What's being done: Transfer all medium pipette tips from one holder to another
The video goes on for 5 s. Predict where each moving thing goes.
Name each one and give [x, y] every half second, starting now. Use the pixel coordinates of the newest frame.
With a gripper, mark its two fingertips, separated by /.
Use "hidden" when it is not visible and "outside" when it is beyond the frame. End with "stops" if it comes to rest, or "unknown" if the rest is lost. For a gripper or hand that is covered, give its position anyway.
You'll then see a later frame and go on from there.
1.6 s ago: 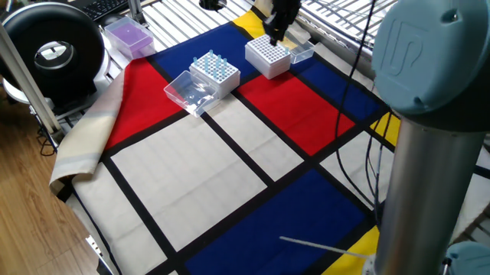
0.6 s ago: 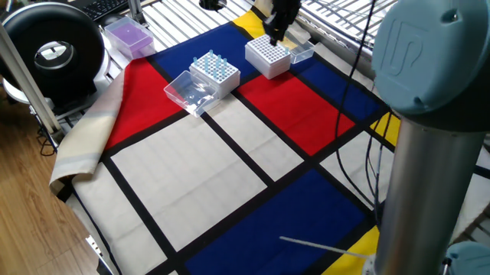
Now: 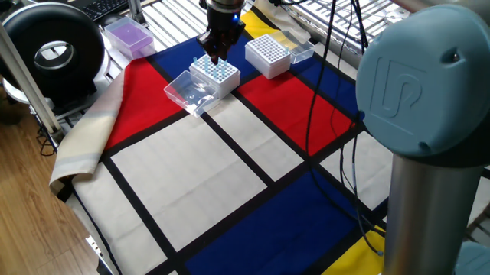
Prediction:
gripper: [213, 63]/[222, 59] [215, 67]/[223, 63] [217, 69]/[225, 65] [218, 70]/[226, 65] [218, 70]/[226, 66] [217, 72]/[225, 68] [219, 73]/[226, 69] [220, 73]/[226, 70] [223, 72]/[224, 72] stops

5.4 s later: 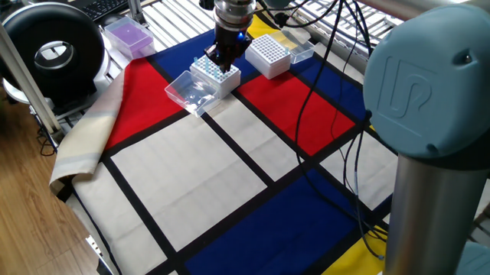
blue pipette tip: [224, 74] [226, 67] [227, 64] [227, 58] [250, 43] [250, 43] [250, 43] [250, 43] [280, 51] stops
gripper: [225, 63]/[225, 63] [226, 56]/[226, 56] [227, 49]/[227, 49] [232, 43]/[233, 42] [250, 35]/[250, 35] [268, 35]/[269, 35] [279, 39]/[279, 39] [281, 42]/[282, 42] stops

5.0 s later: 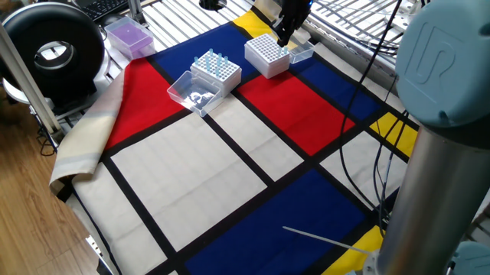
gripper: [280, 45]/[280, 45] [280, 45]/[280, 45] [279, 43]/[279, 43] [277, 43]/[277, 42] [276, 42]/[276, 41] [276, 42]/[276, 42] [275, 44]/[275, 44] [273, 50]/[276, 48] [273, 54]/[278, 49] [265, 51]/[271, 48] [247, 51]/[253, 48]

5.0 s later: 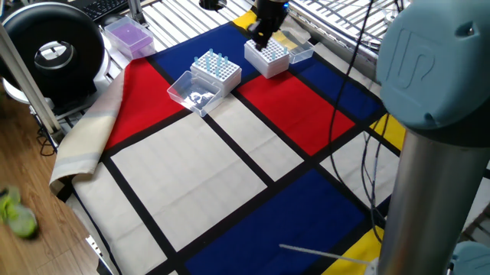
gripper: [254, 51]/[260, 47] [231, 54]/[238, 51] [213, 60]/[220, 57] [206, 68]/[214, 63] [206, 69]/[215, 64] [208, 70]/[216, 66] [211, 72]/[219, 67] [213, 73]/[221, 69] [215, 74]/[221, 71] stops

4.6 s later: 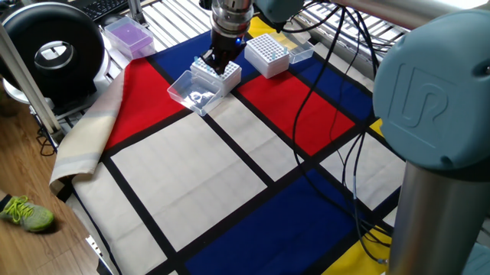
blue pipette tip: [218, 73] [219, 71] [219, 69] [222, 60] [225, 55] [238, 41] [254, 31] [265, 31] [271, 34] [282, 39] [285, 42]
gripper: [218, 73]/[219, 72] [218, 70]/[218, 70] [220, 63]/[220, 63] [222, 52]/[222, 52] [224, 44]/[225, 43] [237, 32]/[237, 32] [257, 24]/[257, 24] [269, 26]/[269, 26] [278, 30]/[278, 30] [284, 34]/[285, 34] [287, 36]/[288, 36]

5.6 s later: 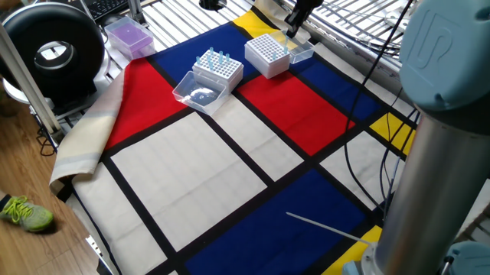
gripper: [288, 37]/[288, 37] [287, 37]/[287, 37] [286, 38]/[286, 38] [285, 40]/[286, 40] [285, 44]/[286, 43] [287, 44]/[287, 44] [288, 42]/[288, 42] [285, 43]/[285, 42] [284, 45]/[286, 42] stops

